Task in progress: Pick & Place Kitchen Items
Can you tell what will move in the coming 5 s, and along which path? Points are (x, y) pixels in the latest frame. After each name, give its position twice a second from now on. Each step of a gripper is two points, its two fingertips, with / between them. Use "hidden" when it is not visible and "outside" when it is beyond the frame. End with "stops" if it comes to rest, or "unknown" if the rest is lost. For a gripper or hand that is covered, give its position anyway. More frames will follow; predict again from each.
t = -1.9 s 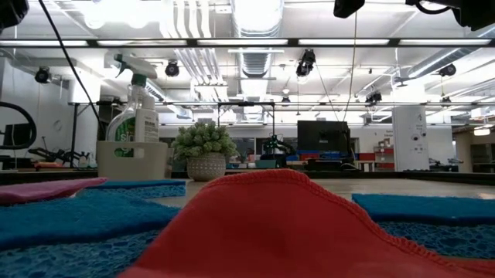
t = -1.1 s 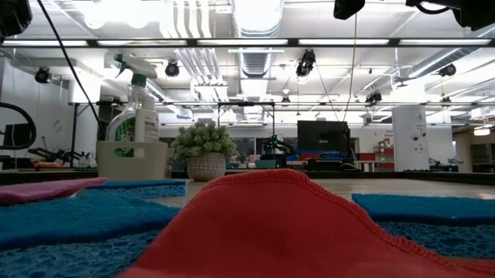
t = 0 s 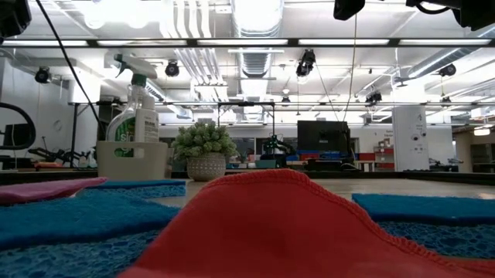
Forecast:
pink cloth: (37, 192) (37, 192) (37, 192) (37, 192) (37, 192) (37, 192) (37, 192) (37, 191) (35, 158) (28, 76) (101, 73)
robot's right gripper: outside outside outside outside (175, 15)/(171, 67) (139, 98)/(148, 151) (115, 101)/(129, 157) (50, 144)/(81, 197) (55, 162)/(68, 184) (45, 103)/(46, 104) outside

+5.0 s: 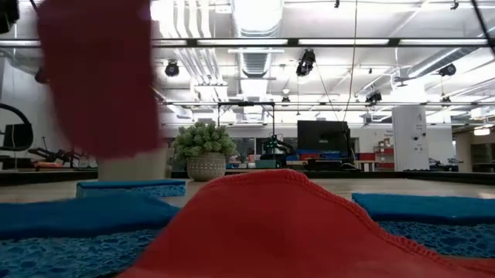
pink cloth: (101, 73) (135, 50) (156, 32) (155, 23) (128, 14) hidden hidden hidden hidden hidden hidden
robot's left gripper: outside outside (135, 7)/outside outside outside outside outside outside outside outside outside

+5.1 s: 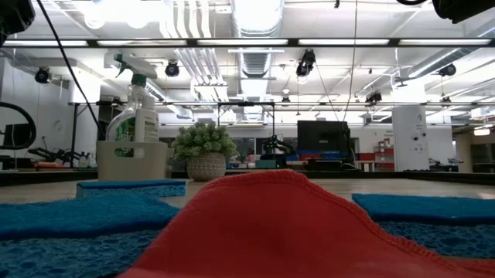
robot's right gripper: outside outside outside outside outside outside outside (271, 41)/(248, 80) (319, 102)/(280, 138) (305, 232)/(273, 237) (293, 216)/(290, 216)

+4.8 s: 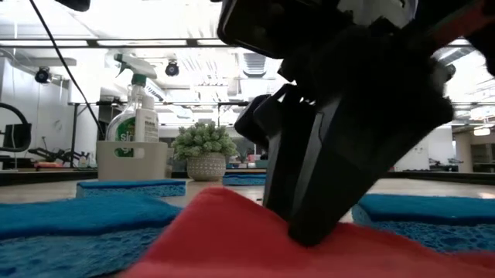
red cloth: (277, 245) (279, 229) (276, 239) (275, 242) (275, 242) (272, 242) (263, 203) (206, 76) (167, 2) (159, 11) (158, 11)
blue sponge: (433, 224) (424, 219) (422, 219) (422, 219) (422, 219) (417, 215) stops
robot's right gripper: (292, 223)/(273, 224) (255, 164)/(255, 164) outside (276, 60)/(259, 75) (378, 197)/(268, 197) (319, 248)/(263, 216) (294, 227)/(291, 226) (211, 16)/(211, 17) outside outside outside

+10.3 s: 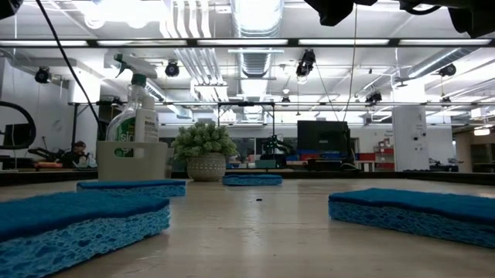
blue sponge: (417, 215) (417, 215) (418, 212) (419, 210) (418, 207) (410, 203) (405, 201) (405, 201) (405, 201) (398, 193) (377, 173)
robot's left gripper: outside outside (156, 18)/outside (156, 20)/(139, 3) (156, 21)/(139, 3) (156, 25)/(138, 8) (156, 25)/(138, 9) (156, 28)/(138, 11) stops
robot's right gripper: outside (277, 12)/(265, 44) (388, 70)/(351, 116) (412, 196)/(384, 194) (390, 208)/(369, 179) (371, 186)/(371, 185) (359, 152)/(359, 152) (384, 165)/(370, 156) (383, 217)/(364, 190) (379, 207)/(378, 206) (346, 117)/(346, 117)

